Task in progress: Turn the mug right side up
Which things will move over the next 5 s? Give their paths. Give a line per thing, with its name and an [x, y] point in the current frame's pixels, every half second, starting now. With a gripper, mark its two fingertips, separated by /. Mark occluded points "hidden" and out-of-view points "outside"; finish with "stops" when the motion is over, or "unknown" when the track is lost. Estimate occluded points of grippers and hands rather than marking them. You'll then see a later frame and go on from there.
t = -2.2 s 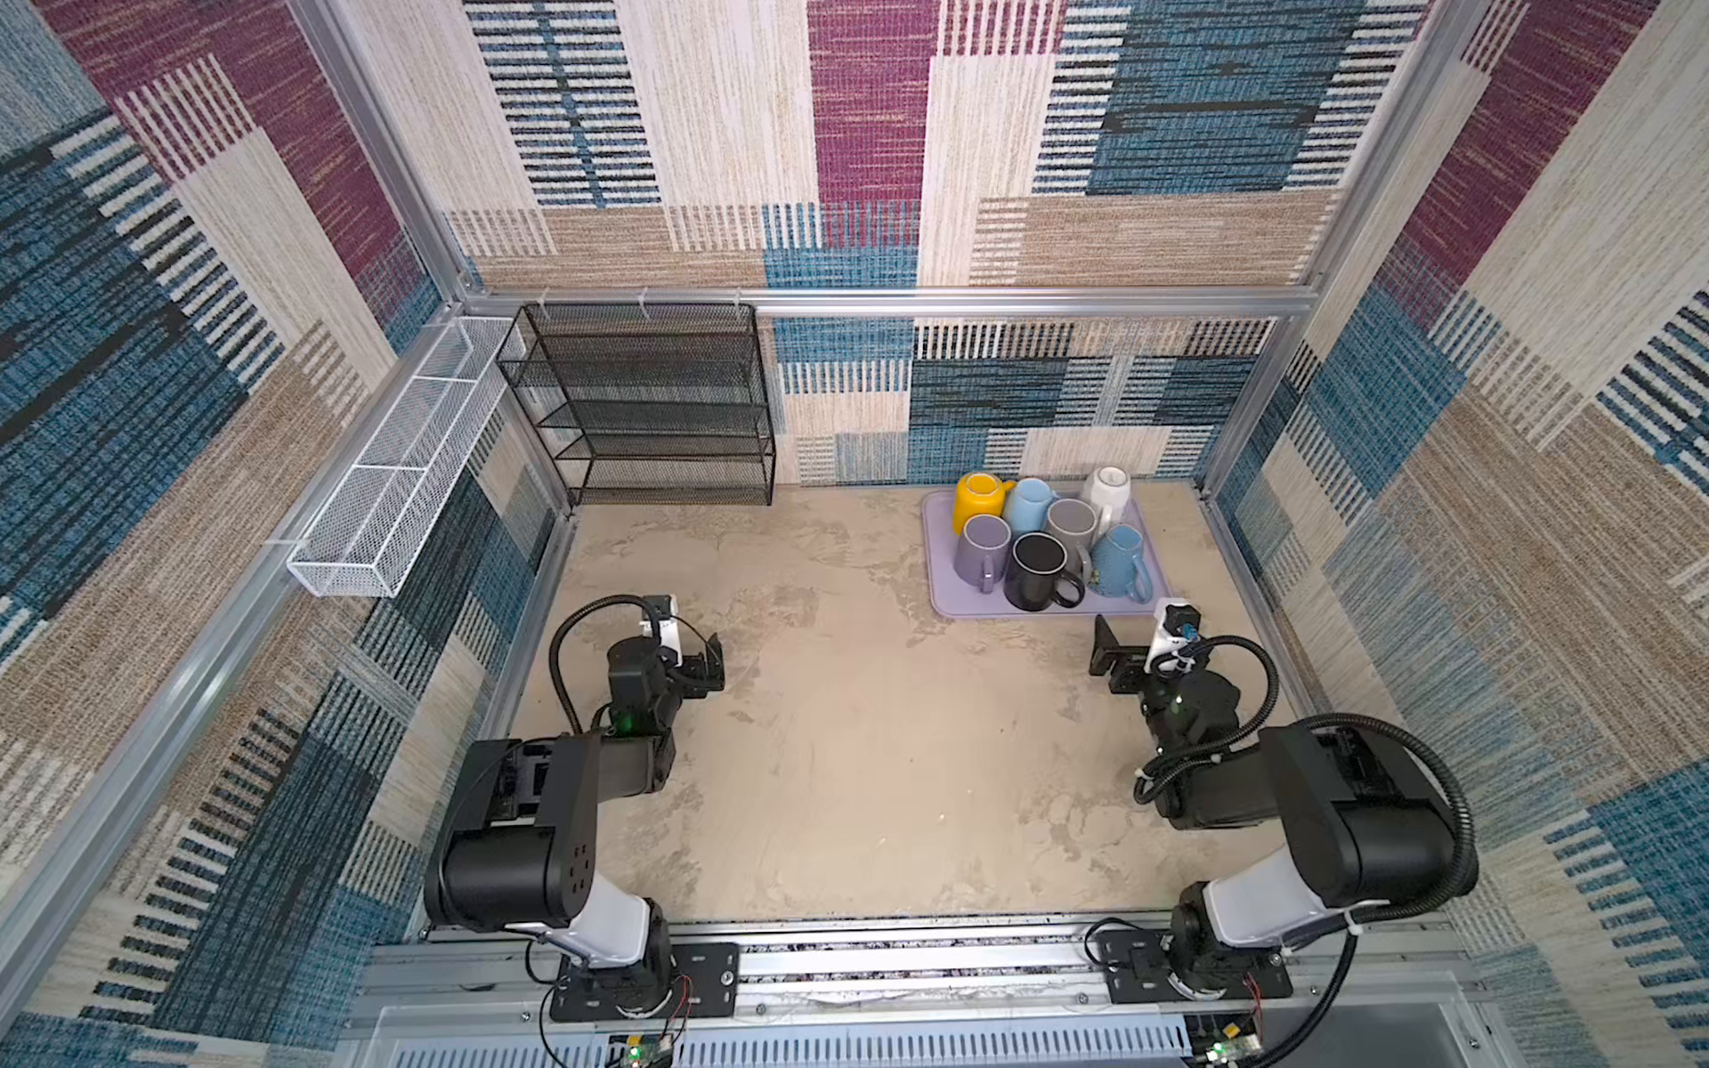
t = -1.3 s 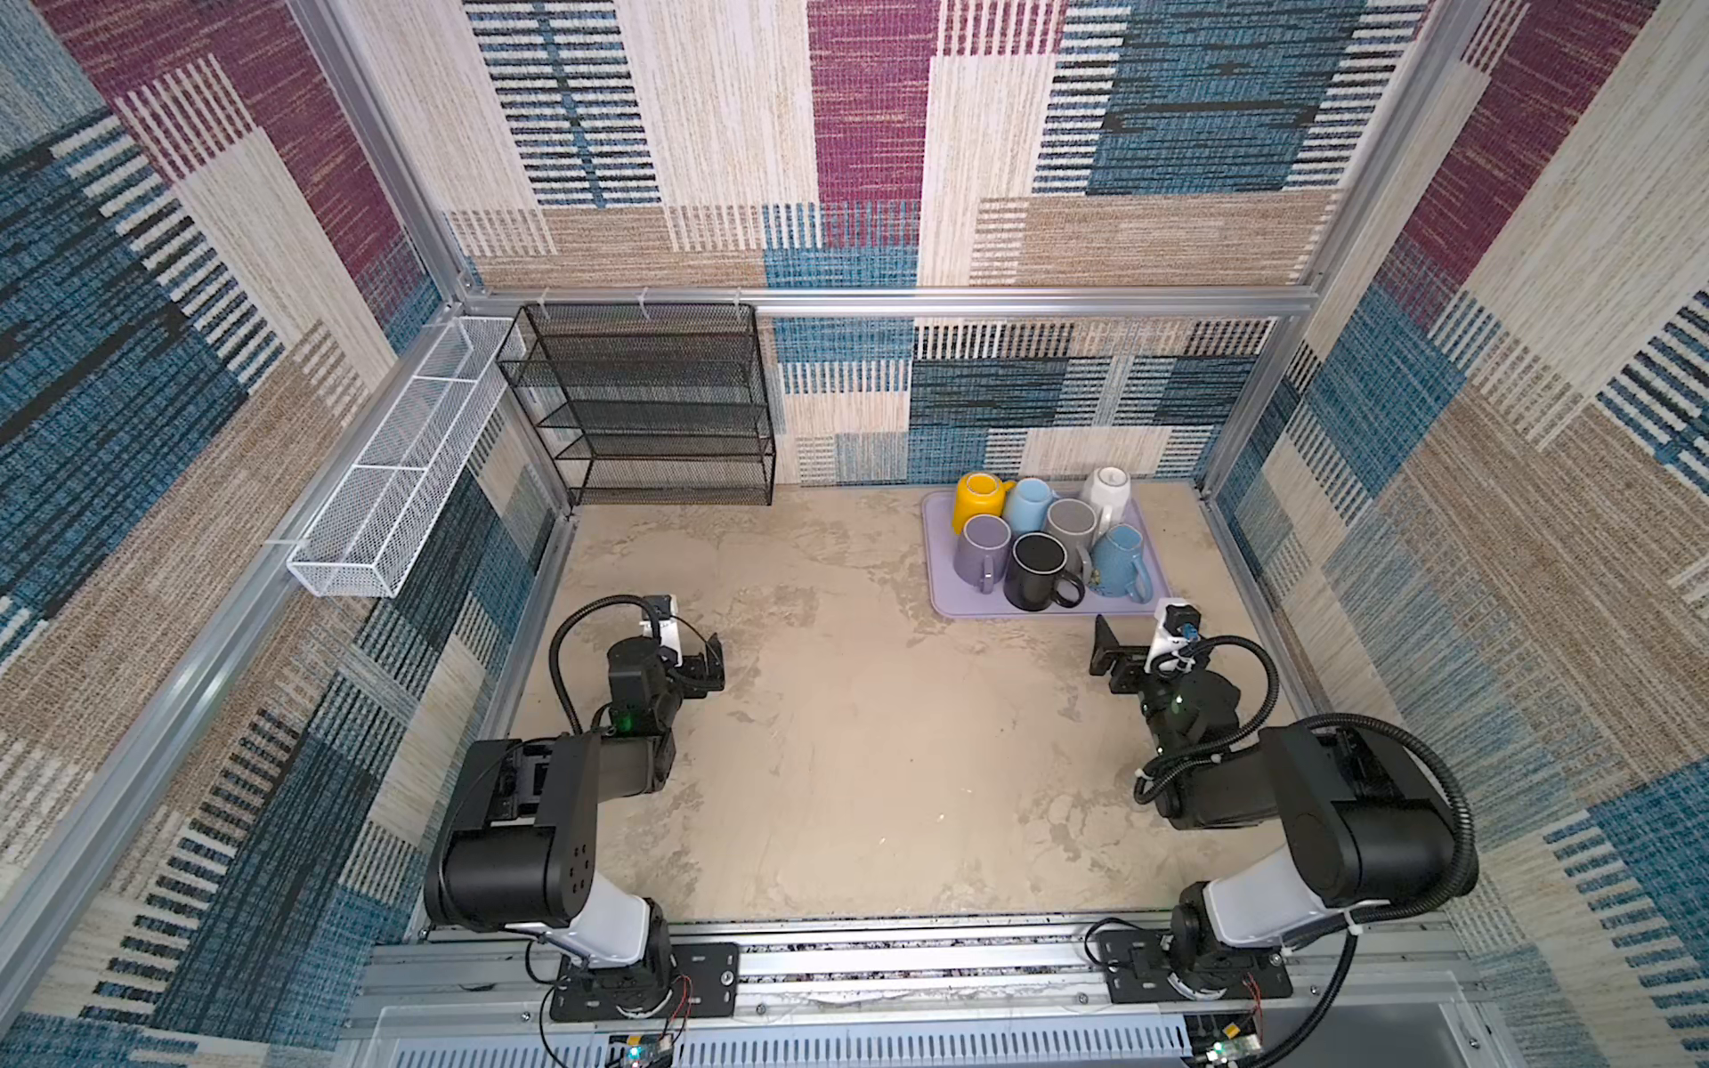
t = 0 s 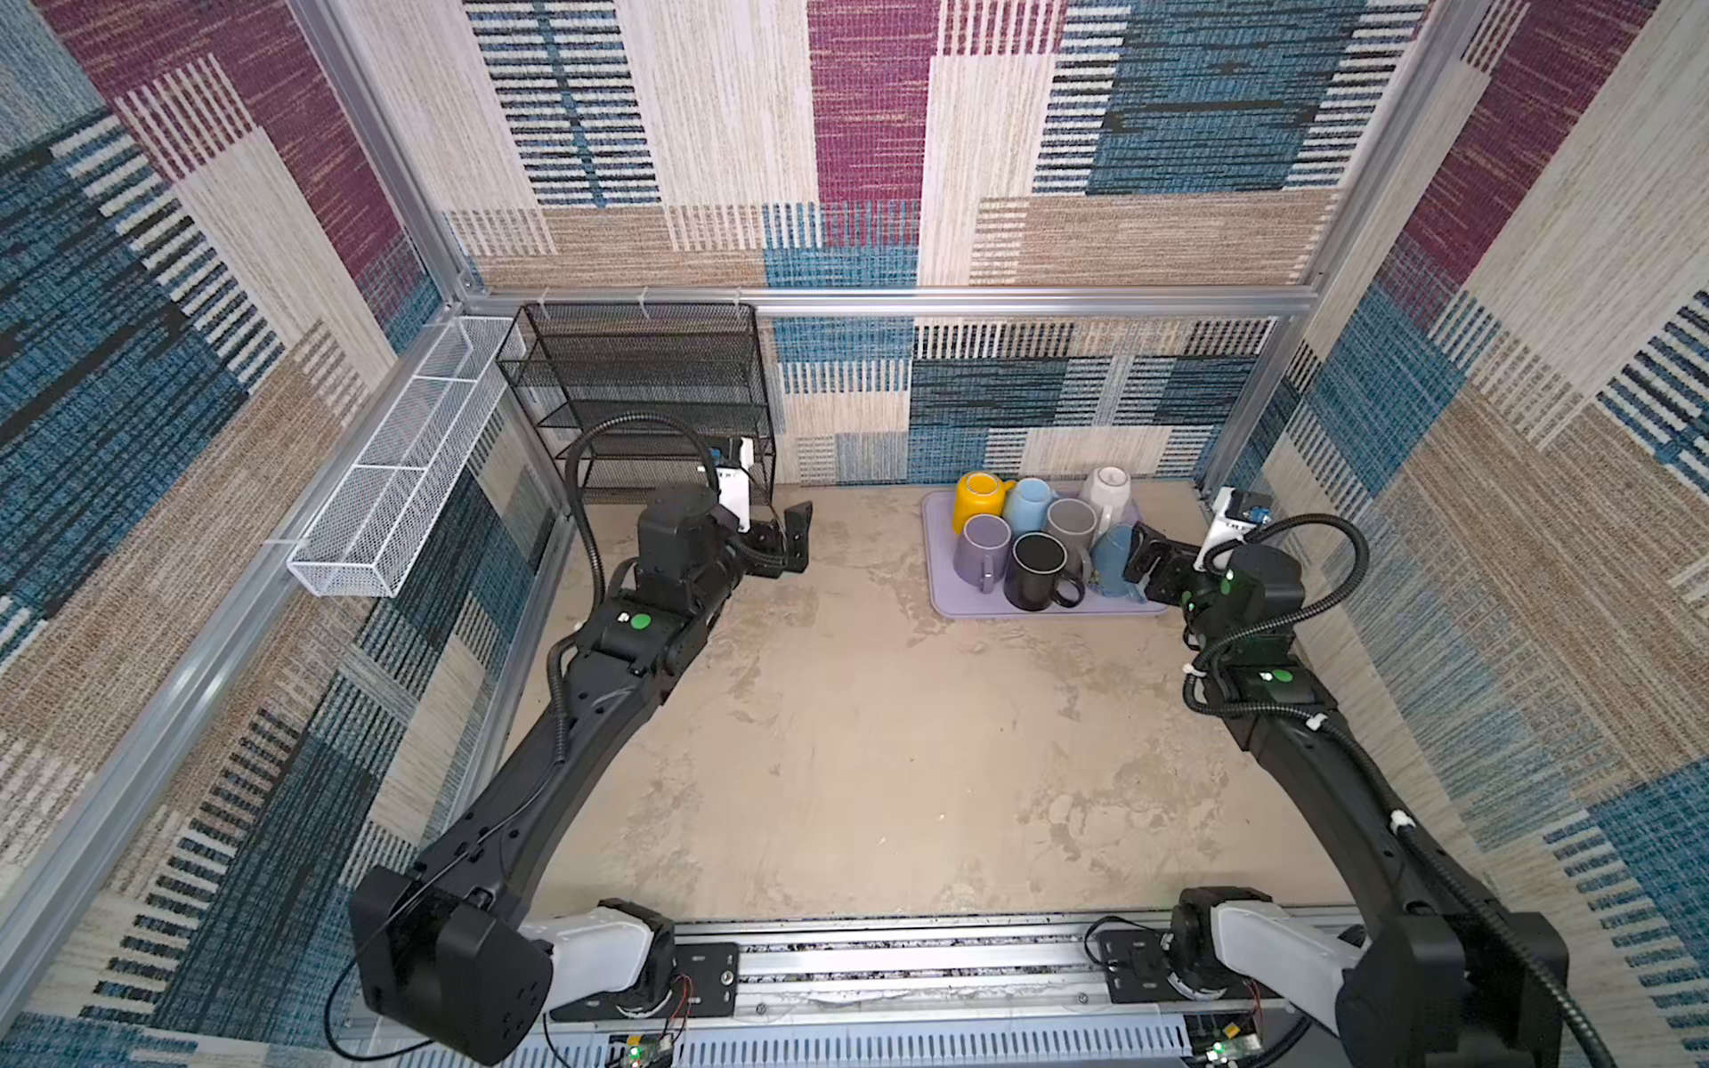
robot's left gripper: [734, 498]/[808, 507] [798, 473]/[865, 483] [865, 482]/[925, 491] [903, 545]/[948, 549] [925, 571]/[954, 574] [927, 585]/[947, 587] [931, 590]/[942, 591] [932, 591]/[940, 591] [934, 591]/[938, 591] [935, 591]/[936, 591] [919, 590]/[920, 590]
robot's right gripper: [1138, 526]/[1210, 543] [1121, 533]/[1189, 550] [1161, 564]/[1226, 592] [1198, 573]/[1250, 606] [1199, 574]/[1245, 603] [1204, 577]/[1244, 602] [1206, 571]/[1239, 592] [1189, 570]/[1216, 587] [1166, 585]/[1188, 599] [1159, 588]/[1168, 593] [1144, 593]/[1147, 594]

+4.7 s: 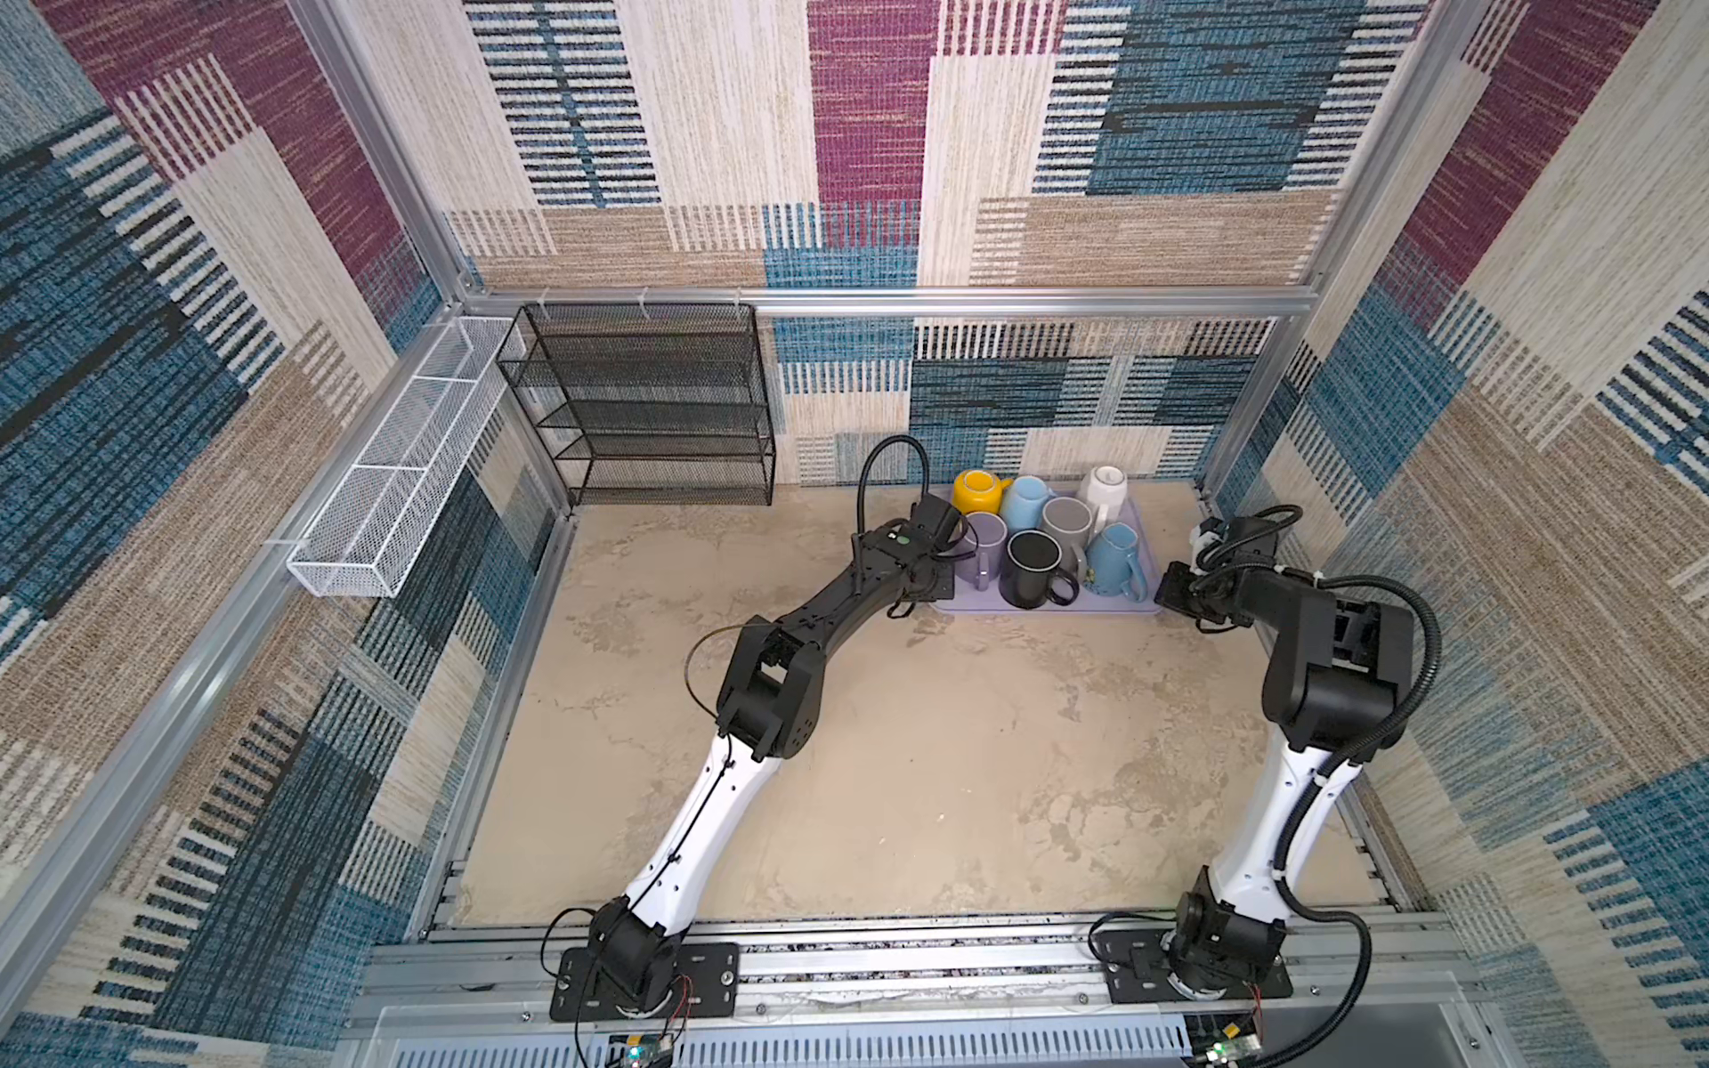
lavender tray: [1041, 553] [1015, 566] [985, 595] [954, 635] [925, 674] [919, 706] stops
blue flower-patterned mug: [1114, 558] [1087, 573] [1058, 605] [1028, 649] [1000, 692] [996, 729] stops
grey mug: [1065, 529] [1039, 544] [1008, 575] [975, 618] [944, 659] [938, 693] [937, 704] stops
yellow mug: [977, 497] [953, 508] [921, 536] [884, 575] [852, 613] [847, 639] [844, 648] stops
plain light blue mug: [1025, 505] [1001, 516] [970, 545] [935, 587] [905, 626] [900, 654] [898, 664] stops
white mug: [1103, 497] [1078, 508] [1050, 535] [1020, 573] [993, 611] [993, 645] stops
purple mug: [980, 547] [953, 561] [921, 591] [884, 634] [850, 676] [842, 707] [841, 717] stops
black mug: [1033, 569] [1005, 584] [973, 617] [938, 661] [907, 705] [898, 741] [897, 752] stops
robot's left gripper: [932, 588]/[933, 588] [907, 600]/[908, 600] [873, 636]/[874, 636] [832, 687]/[833, 687] [794, 733]/[795, 733] [782, 761]/[783, 761] [781, 773]/[781, 773] [790, 775]/[795, 775] [795, 736]/[808, 736] [797, 690]/[812, 691] [782, 652]/[806, 652]
robot's right gripper: [1158, 592]/[1160, 593] [1133, 599]/[1135, 600] [1106, 629]/[1109, 630] [1078, 671]/[1081, 671] [1052, 726]/[1056, 726] [1051, 775]/[1054, 776] [1045, 777]/[1057, 780] [1025, 772]/[1060, 780] [1024, 743]/[1061, 750] [1019, 714]/[1053, 718] [1000, 743]/[1033, 741]

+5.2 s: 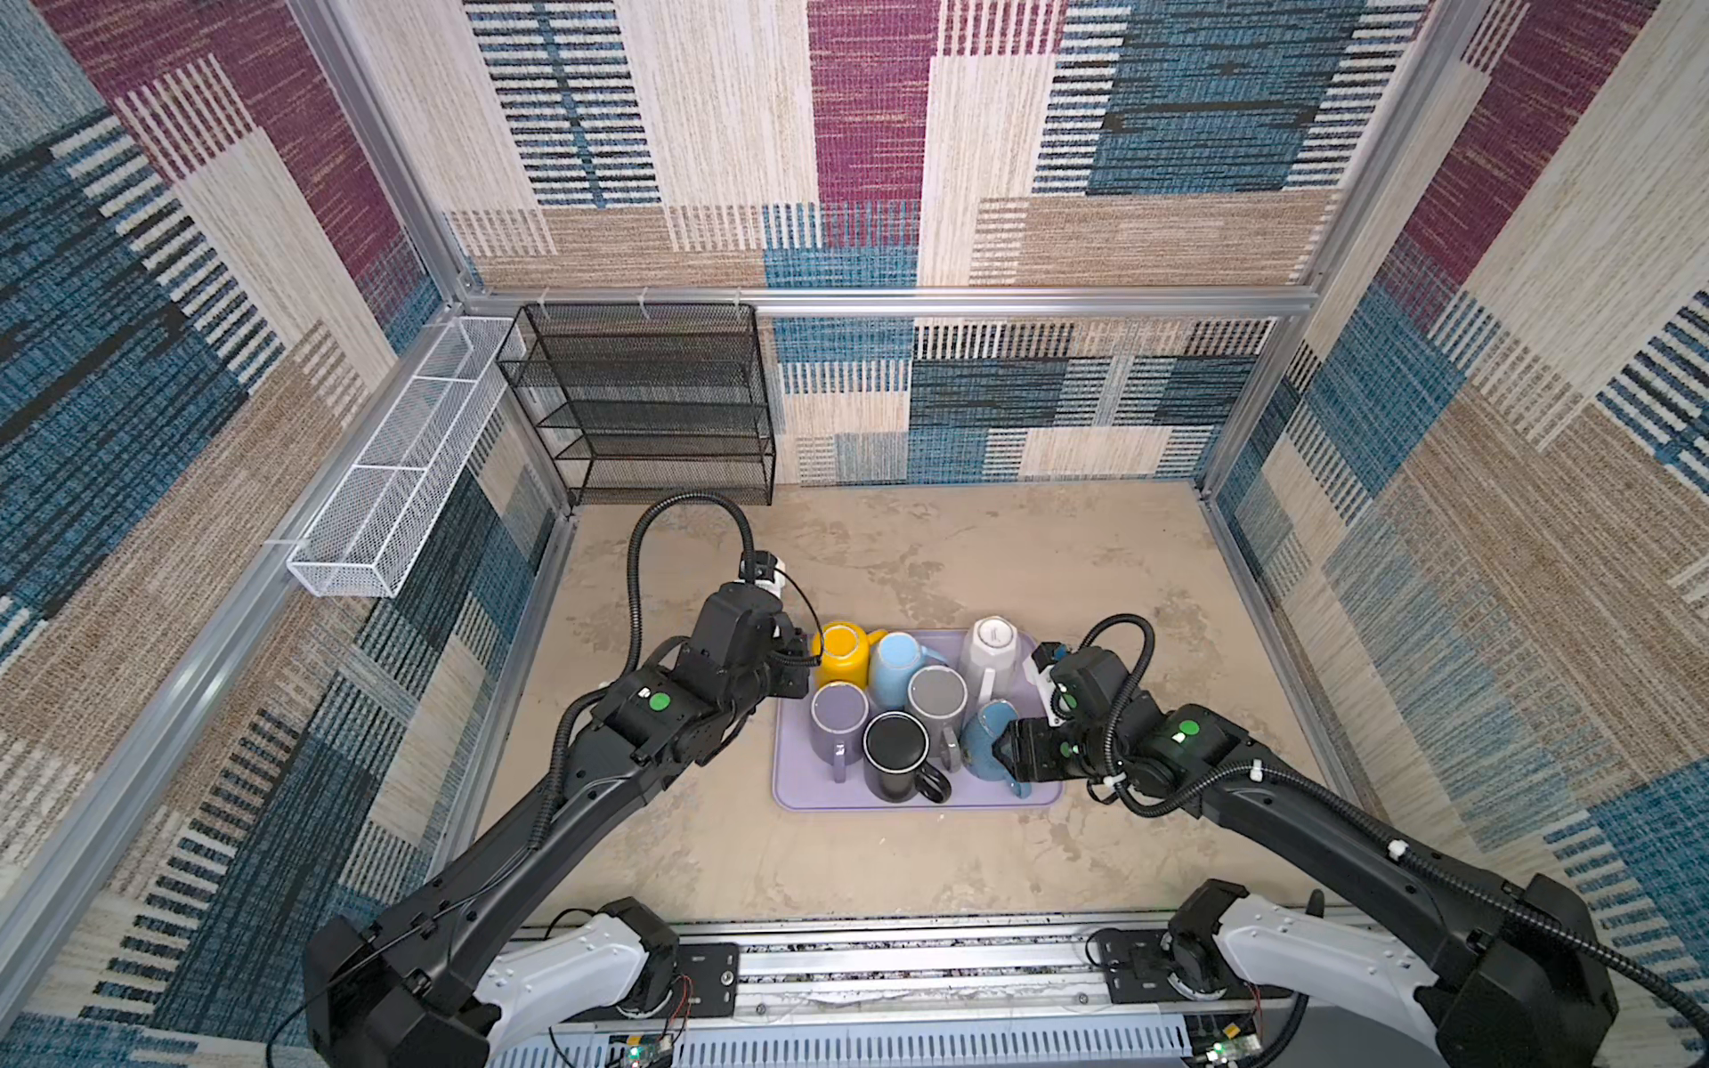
blue flower-patterned mug: [996, 742] [996, 742] [996, 742] [996, 738] [998, 732] [1000, 724] [999, 710] [997, 689] [991, 656] [959, 624] [920, 596]
robot's left gripper: [780, 637]/[805, 639] [768, 626]/[794, 629] [763, 627]/[804, 632] [752, 630]/[804, 636] [762, 636]/[813, 644] [768, 631]/[816, 638] [774, 631]/[820, 637] [777, 625]/[822, 630] [804, 643]/[843, 649] [828, 652]/[862, 658] [840, 649]/[869, 655]
robot's right gripper: [994, 752]/[1036, 749] [995, 757]/[1030, 755] [990, 758]/[1022, 754] [993, 759]/[1018, 756] [1000, 755]/[1014, 754] [1005, 747]/[1016, 745] [1004, 748]/[1015, 746] [1005, 716]/[1016, 714] [996, 682]/[1007, 680] [963, 658]/[973, 655] [927, 630]/[936, 627]

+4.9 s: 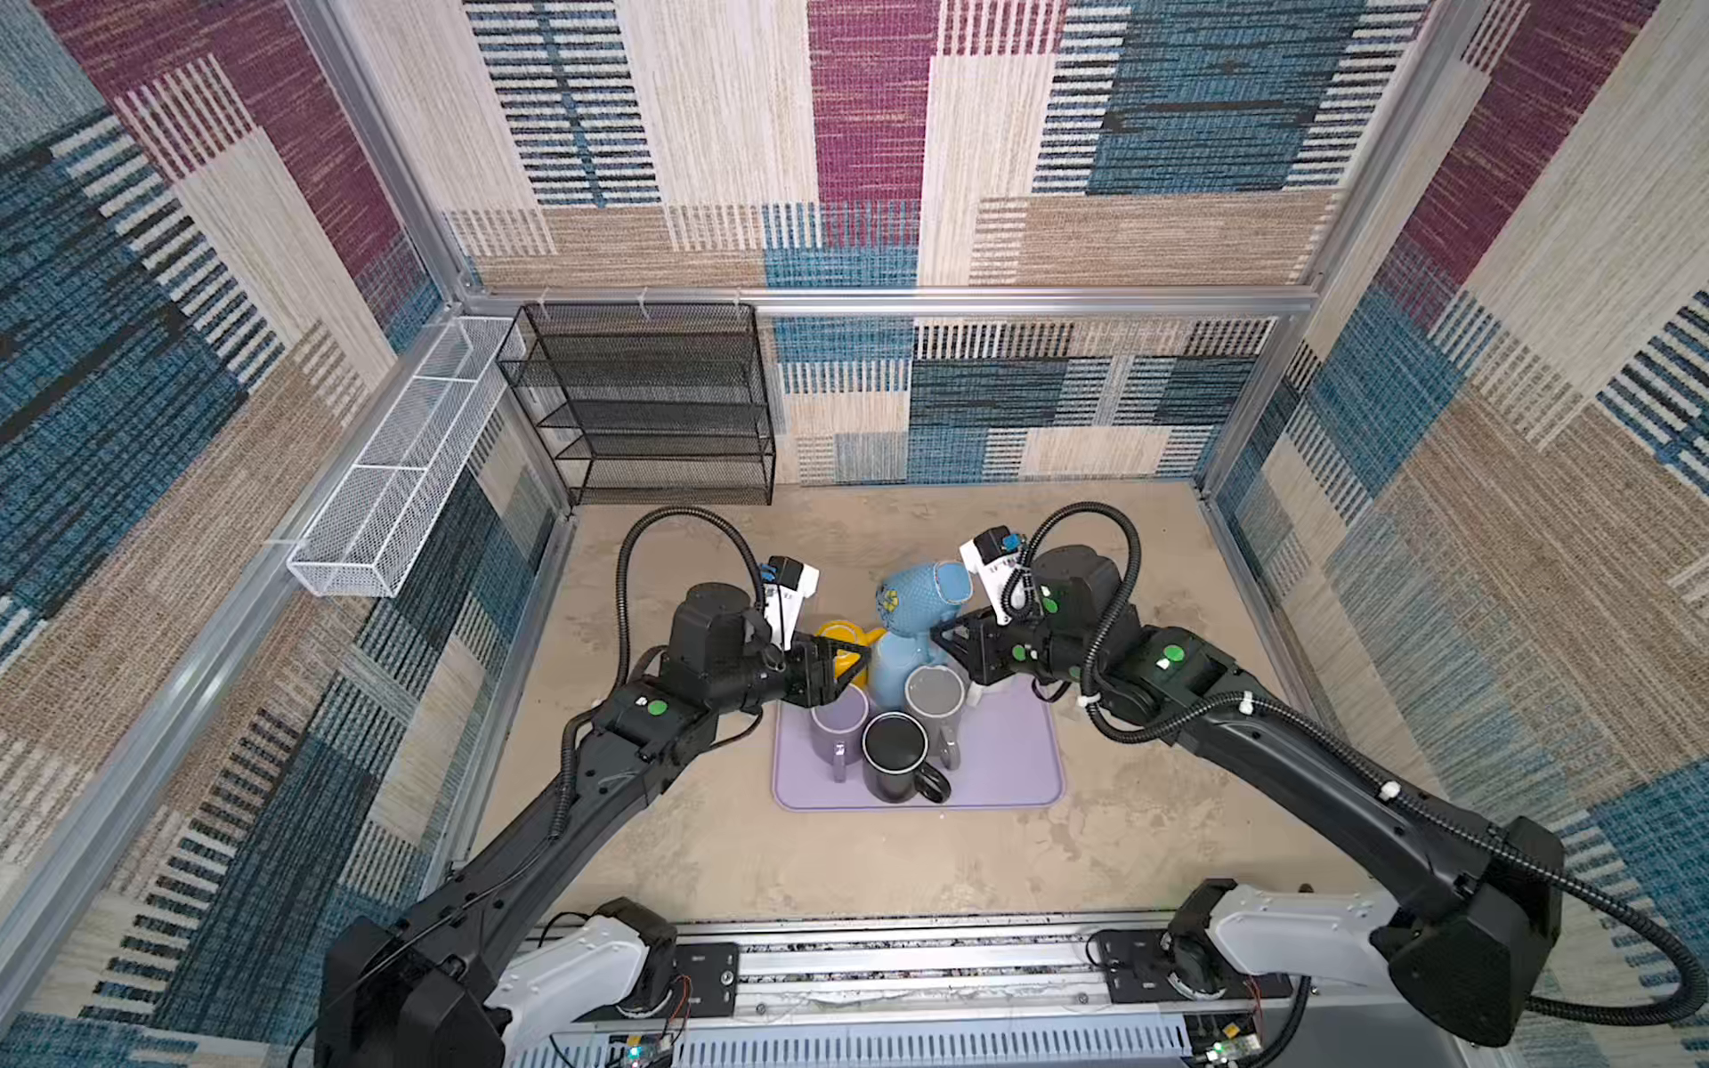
blue flower-patterned mug: [924, 598] [895, 583] [879, 572] [866, 561] [859, 554] [852, 545] [849, 545] [845, 545] [823, 551] [801, 557] [775, 560]
robot's left gripper: [839, 647]/[868, 654] [847, 646]/[873, 652] [847, 625]/[865, 631] [853, 613]/[862, 622] [858, 607]/[861, 613] [850, 595]/[851, 598] [851, 599]/[851, 600] [848, 596]/[848, 598] [847, 592]/[847, 593] [829, 591]/[831, 592] [777, 607]/[781, 606]
robot's right gripper: [931, 634]/[940, 631] [904, 621]/[911, 618] [890, 608]/[895, 604] [880, 607]/[883, 603] [871, 602]/[873, 597] [863, 599]/[865, 593] [855, 603]/[856, 597] [854, 603]/[855, 595] [853, 628]/[862, 609] [885, 638]/[905, 617] [915, 632]/[942, 615]

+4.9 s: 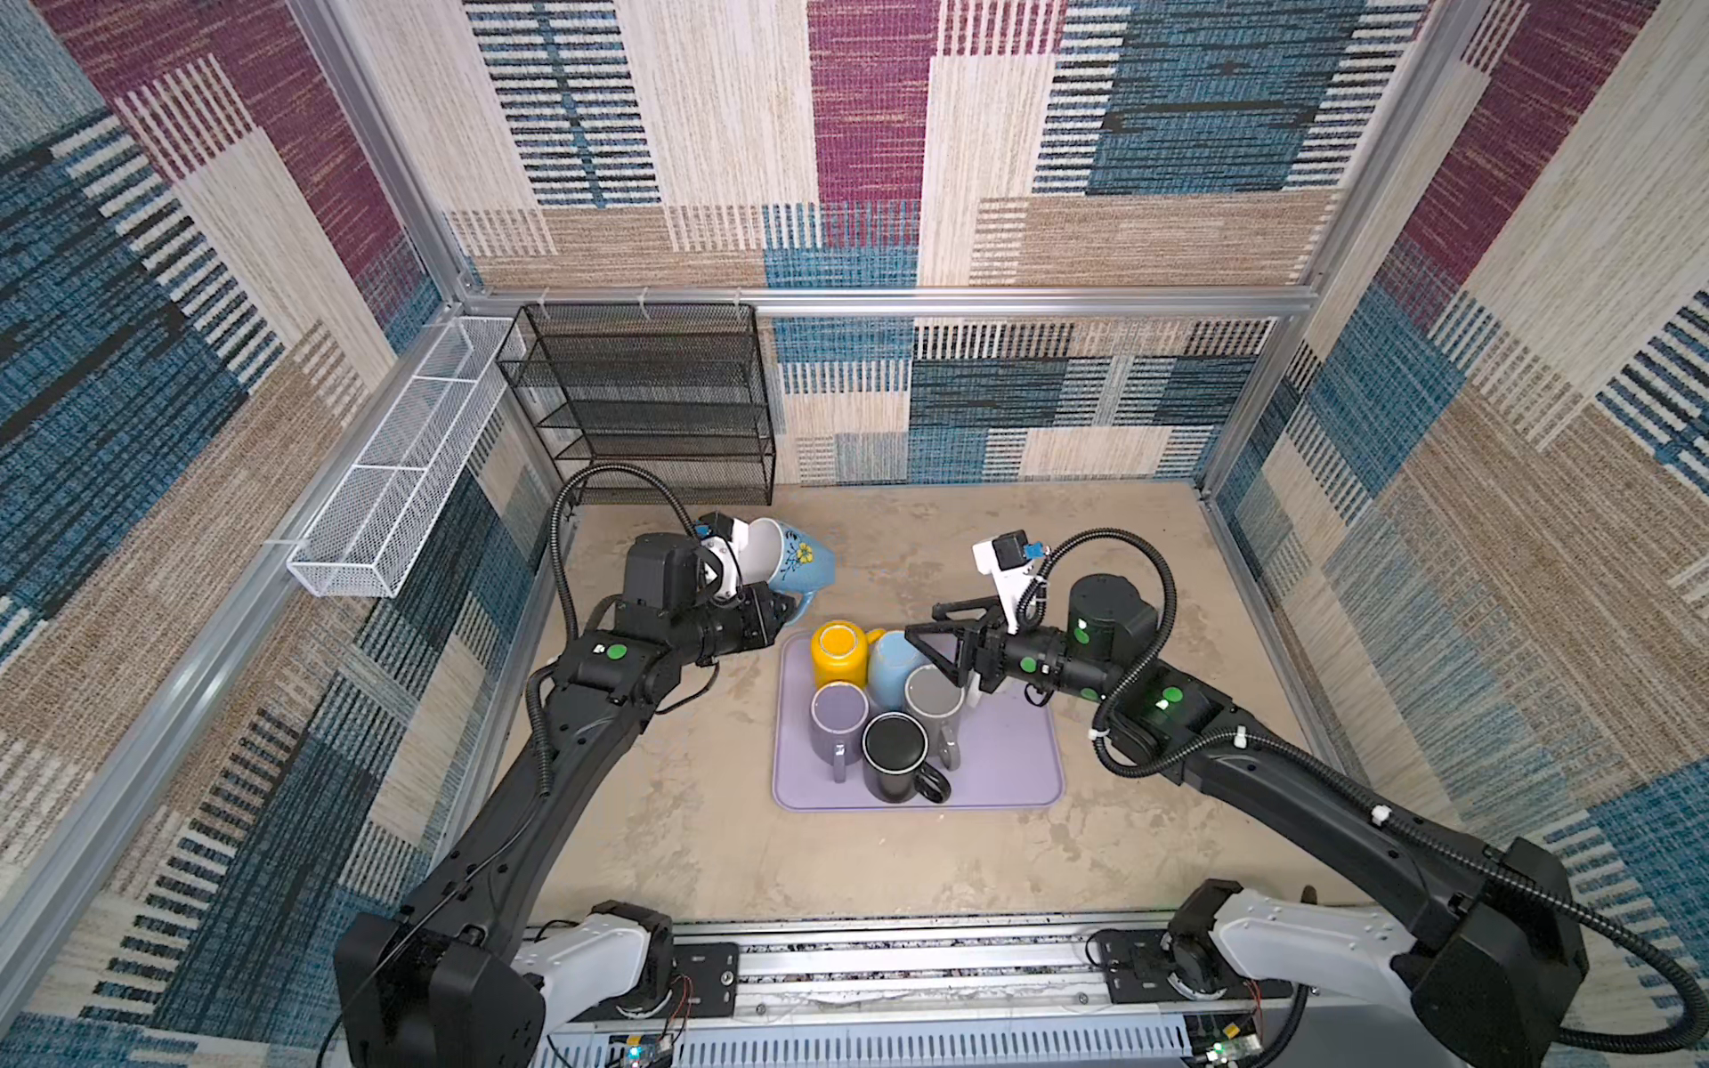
blue flower-patterned mug: [785, 561] [747, 558] [726, 559] [712, 562] [717, 569] stops
robot's left gripper: [790, 605]/[794, 604] [748, 606]/[753, 605] [717, 597]/[723, 597] [710, 608]/[715, 607] [718, 609]/[722, 609] [720, 615]/[724, 614] [724, 616]/[729, 616] [722, 615]/[727, 615] [712, 617]/[736, 617] [701, 612]/[731, 611] [718, 618]/[750, 614]
robot's right gripper: [907, 632]/[933, 613] [939, 626]/[971, 613] [962, 635]/[1000, 625] [971, 641]/[1010, 631] [970, 642]/[1010, 632] [970, 644]/[1011, 634] [967, 645]/[1013, 634] [967, 645]/[1015, 633] [973, 644]/[1024, 632] [978, 652]/[1037, 644] [966, 684]/[1022, 674]

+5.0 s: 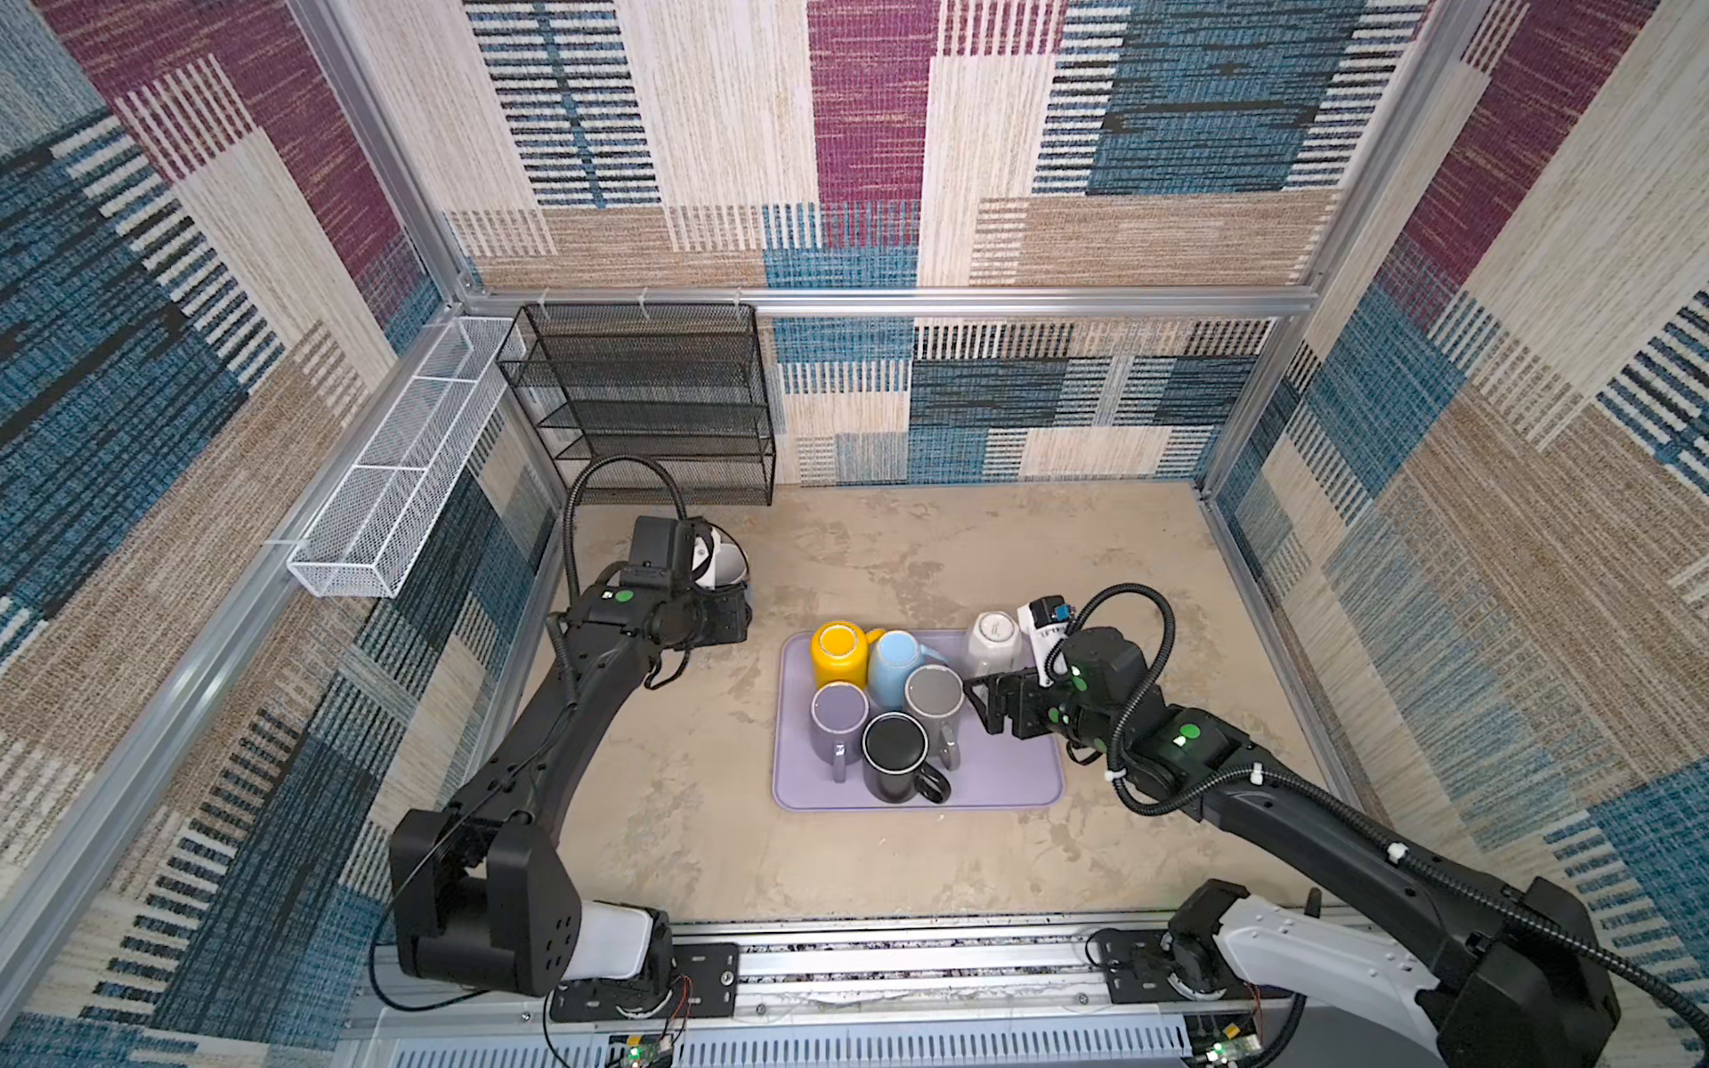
grey mug: [935, 708] [935, 708] [935, 708] [935, 706] [937, 702] [939, 700] [940, 697] [947, 692] [950, 687] [953, 672] [951, 642]
robot's right gripper: [965, 686]/[1021, 676] [950, 722]/[998, 706] [940, 726]/[980, 712] [933, 733]/[968, 721] [951, 727]/[978, 719] [950, 729]/[976, 721] [952, 731]/[973, 724] [959, 725]/[969, 722] [964, 723]/[974, 720] [966, 709]/[976, 705] [968, 682]/[978, 677]

